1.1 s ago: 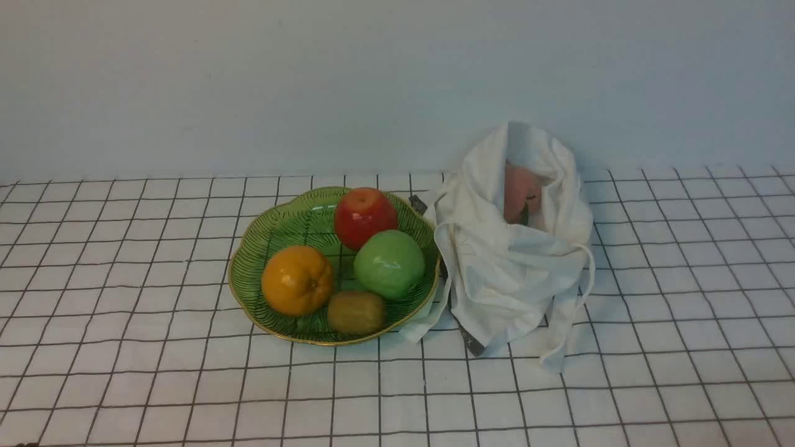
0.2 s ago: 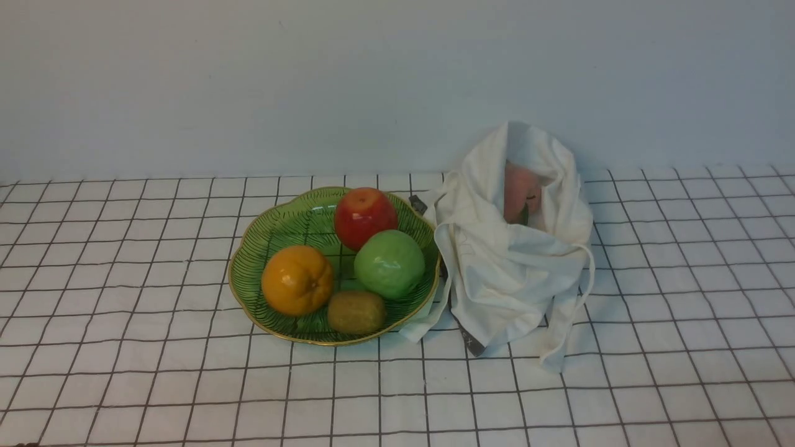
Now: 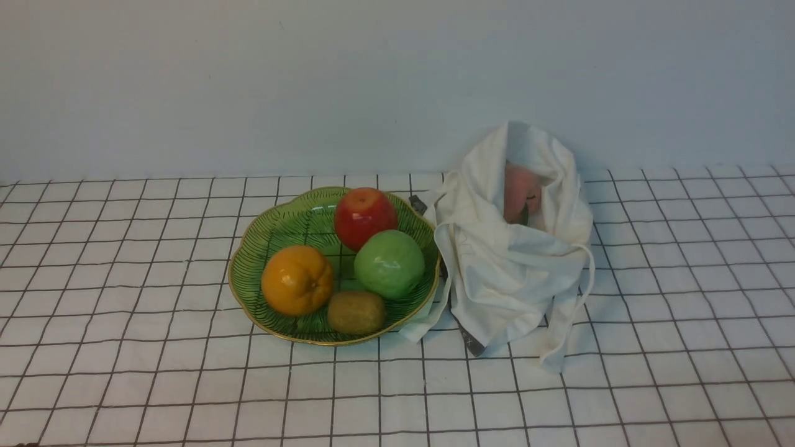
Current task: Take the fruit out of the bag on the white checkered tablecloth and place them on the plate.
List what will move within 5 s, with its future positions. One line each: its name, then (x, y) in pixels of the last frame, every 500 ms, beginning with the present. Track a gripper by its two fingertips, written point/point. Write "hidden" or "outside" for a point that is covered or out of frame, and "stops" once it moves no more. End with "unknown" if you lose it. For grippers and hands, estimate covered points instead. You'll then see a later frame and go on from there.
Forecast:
pink peach with leaf: (512, 194) (512, 194) (512, 194) (512, 194) (512, 194) (512, 194) (510, 194) (512, 188) (536, 132) (530, 95) (438, 145)
white cloth bag: (509, 238) (509, 238) (509, 238) (509, 238) (509, 238) (509, 239) (509, 240) (508, 239) (510, 224) (511, 219) (510, 228)
robot's right gripper: outside outside outside outside (710, 316)/(715, 316) (541, 195)/(578, 190) (511, 179)/(547, 171) (499, 195)/(534, 187) (510, 184)/(543, 173) (546, 46)/(590, 38) (401, 155)/(440, 148)

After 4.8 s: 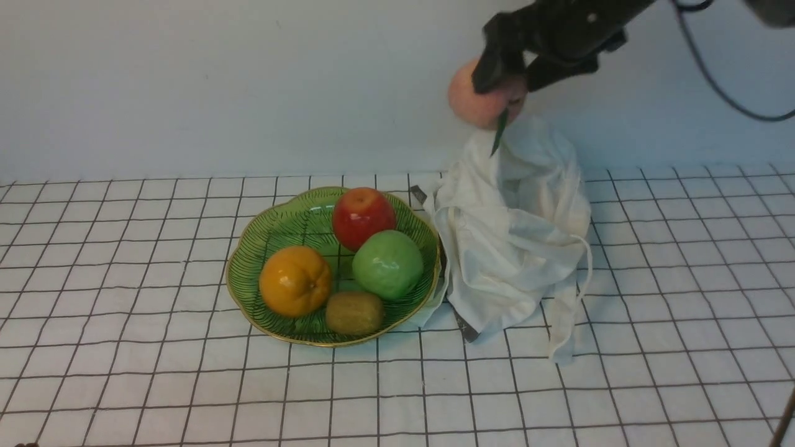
pink peach with leaf: (487, 93) (339, 250) (344, 258) stops
orange: (296, 281) (282, 284) stops
green apple: (388, 264) (399, 257) (402, 252) stops
robot's right gripper: (478, 85)/(520, 84) (333, 247)/(370, 226) (354, 217)/(409, 187) (563, 54)/(603, 36) (770, 334)/(770, 333) (769, 321)/(769, 320) (778, 342)/(779, 341) outside outside stops

